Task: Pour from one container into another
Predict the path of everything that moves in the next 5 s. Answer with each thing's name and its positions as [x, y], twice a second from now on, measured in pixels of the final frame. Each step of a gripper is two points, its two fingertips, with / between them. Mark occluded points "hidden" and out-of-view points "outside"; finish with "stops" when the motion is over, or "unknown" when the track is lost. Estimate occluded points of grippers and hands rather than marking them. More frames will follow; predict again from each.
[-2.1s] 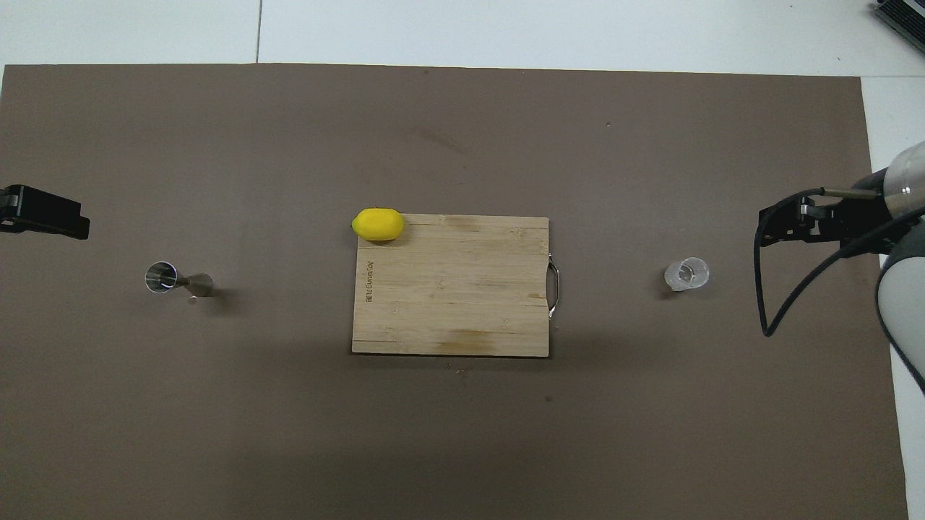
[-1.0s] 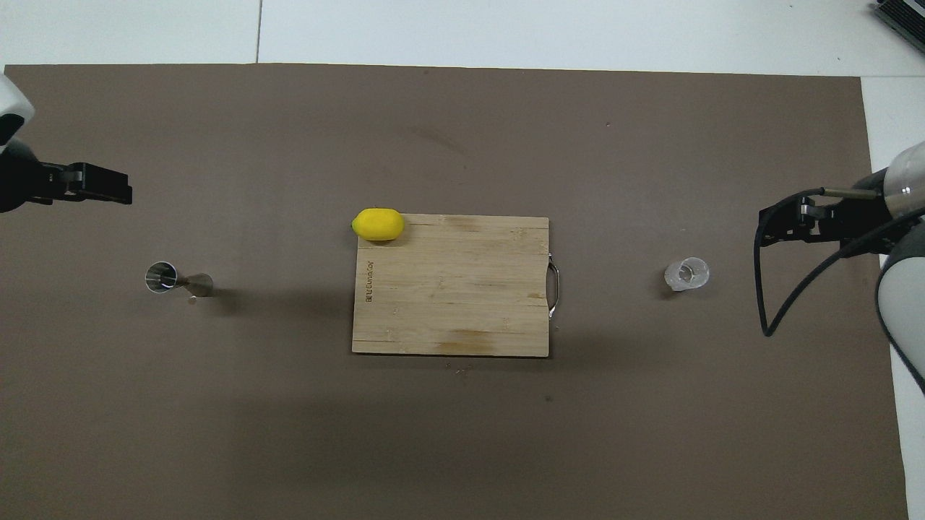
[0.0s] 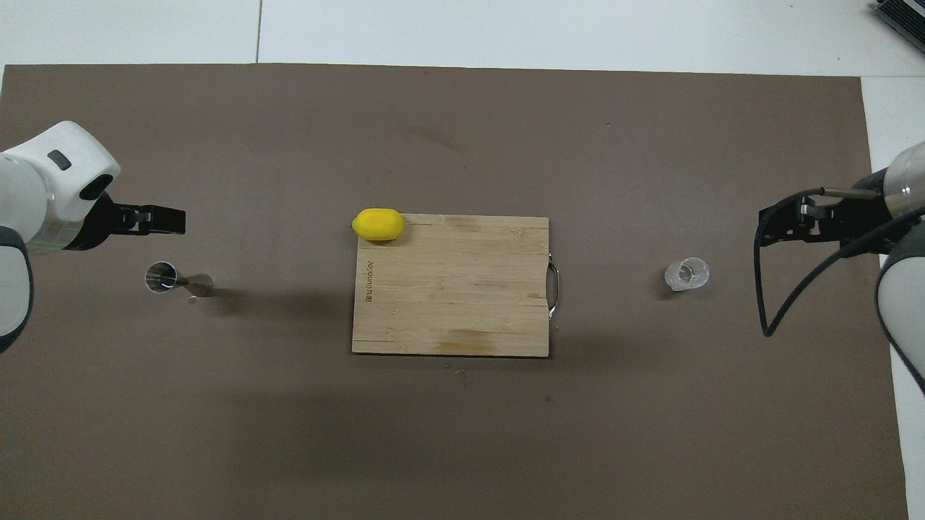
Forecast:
metal jigger: [178, 280] [178, 280] [178, 280] [178, 280] [178, 280] [178, 280] [178, 280] [178, 281] [179, 282] [185, 276] [207, 271]
robot's left gripper: [181, 224]/[115, 225] [158, 232]/[98, 235] [119, 249]/[86, 230] [100, 259]/[97, 223] [125, 269]/[130, 218] [134, 300]/[141, 246] [149, 312]/[156, 257] [157, 311]/[164, 261] [164, 295]/[166, 265] [168, 289]/[170, 260] [186, 287]/[190, 258]

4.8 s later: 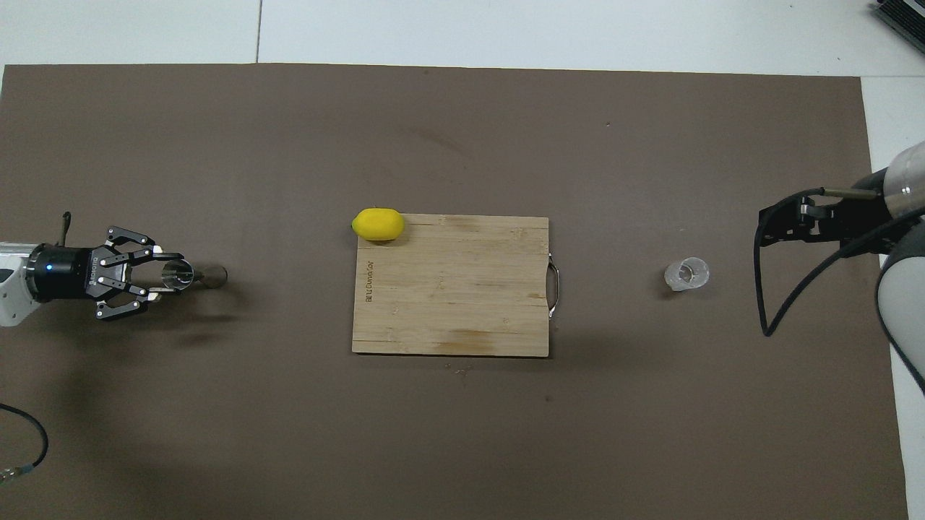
metal jigger: [194, 274] [225, 267] [280, 266] [380, 272] [472, 279] [494, 279] [501, 277] [496, 274] stops
robot's left gripper: [180, 288]/[182, 258] [202, 280]/[207, 250] [260, 277]/[265, 245] [378, 279]/[376, 247] [483, 288]/[470, 258] [516, 287]/[503, 258] [513, 285]/[500, 258] [502, 286]/[481, 244] [464, 278]/[439, 229] [392, 275]/[369, 221] [302, 294]/[289, 237]

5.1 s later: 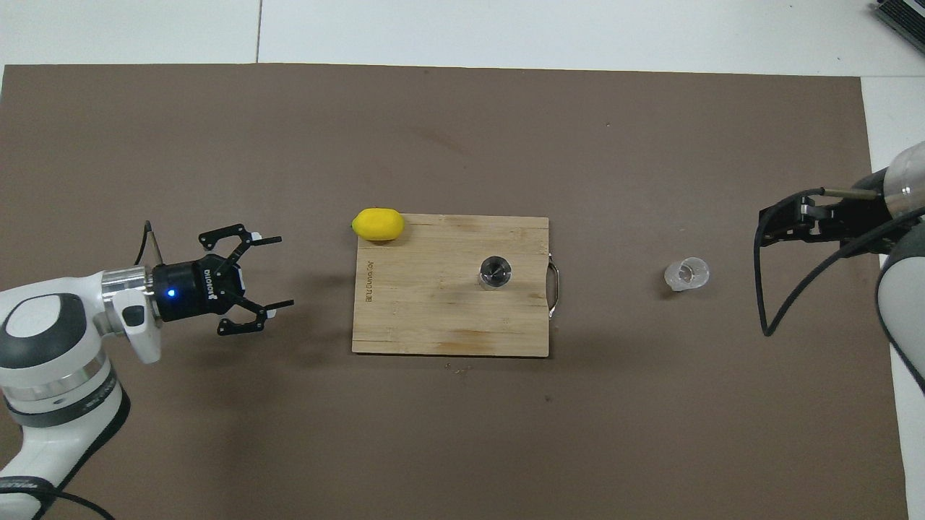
small clear plastic cup: [687, 274] [687, 274] [687, 274] [687, 274] [687, 274] [687, 274] [687, 274] [687, 275] [687, 274] [640, 262] [584, 250]
robot's left gripper: [288, 296]/[276, 239] [140, 307]/[137, 246] [11, 294]/[12, 224] outside [50, 243]/[19, 189] [58, 253]/outside [53, 245]/outside [55, 248]/outside [56, 249]/outside [67, 249]/outside [75, 250]/outside
robot's right gripper: [841, 248]/[764, 238] [838, 247]/[765, 237] [821, 259]/[779, 243] [796, 269]/[759, 222] [739, 278]/[726, 224] [717, 292]/[710, 242] [696, 304]/[691, 255] [678, 305]/[673, 258] [674, 292]/[671, 266] [627, 274]/[626, 245] [575, 269]/[573, 240]

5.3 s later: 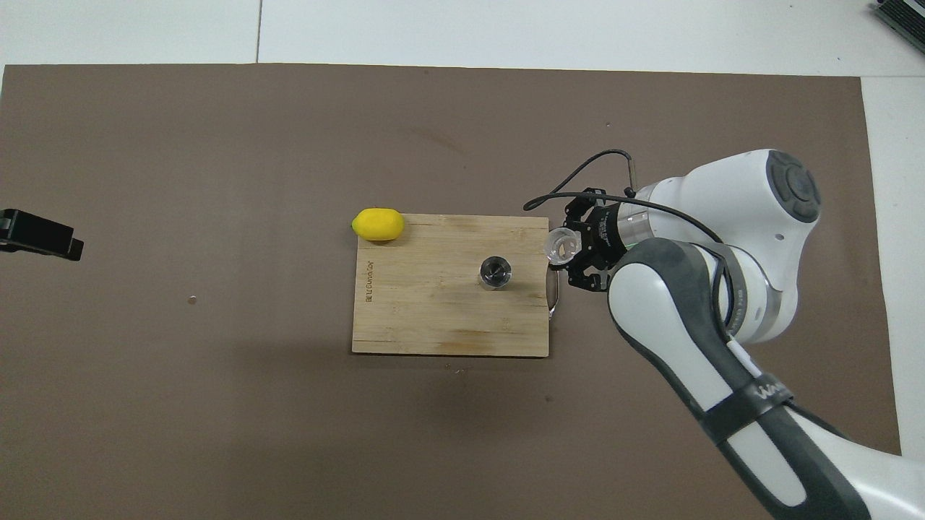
small clear plastic cup: [562, 247] [538, 240] hidden hidden hidden [530, 246] [532, 246] [529, 248] hidden hidden [592, 244]
robot's right gripper: [557, 266]/[556, 236] [537, 258]/[535, 228] [523, 271]/[517, 241] [527, 272]/[518, 242] [527, 268]/[516, 239] [532, 263]/[518, 235] [534, 264]/[518, 236] [529, 267]/[516, 238] [527, 271]/[519, 241] [530, 269]/[527, 239] [580, 262]/[579, 234]

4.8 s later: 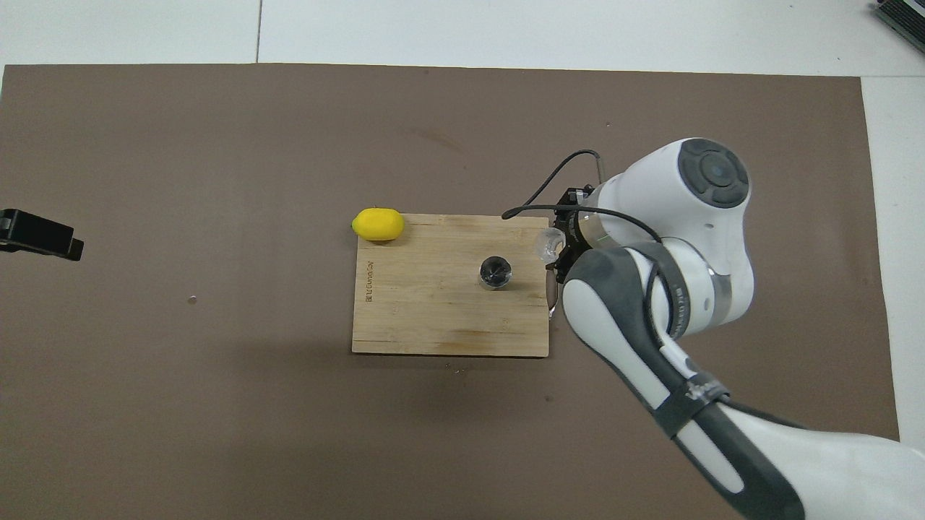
small clear plastic cup: [552, 246] [643, 243] [676, 259] [696, 270] stops
robot's right gripper: [551, 265]/[550, 236] [630, 263]/[629, 236] [668, 277]/[666, 250] [680, 286]/[677, 259] [689, 292]/[684, 251] [701, 293]/[694, 242] [700, 307]/[674, 260] [720, 281]/[668, 260] [790, 241]/[721, 220] [820, 235]/[744, 216] [823, 236]/[746, 231]

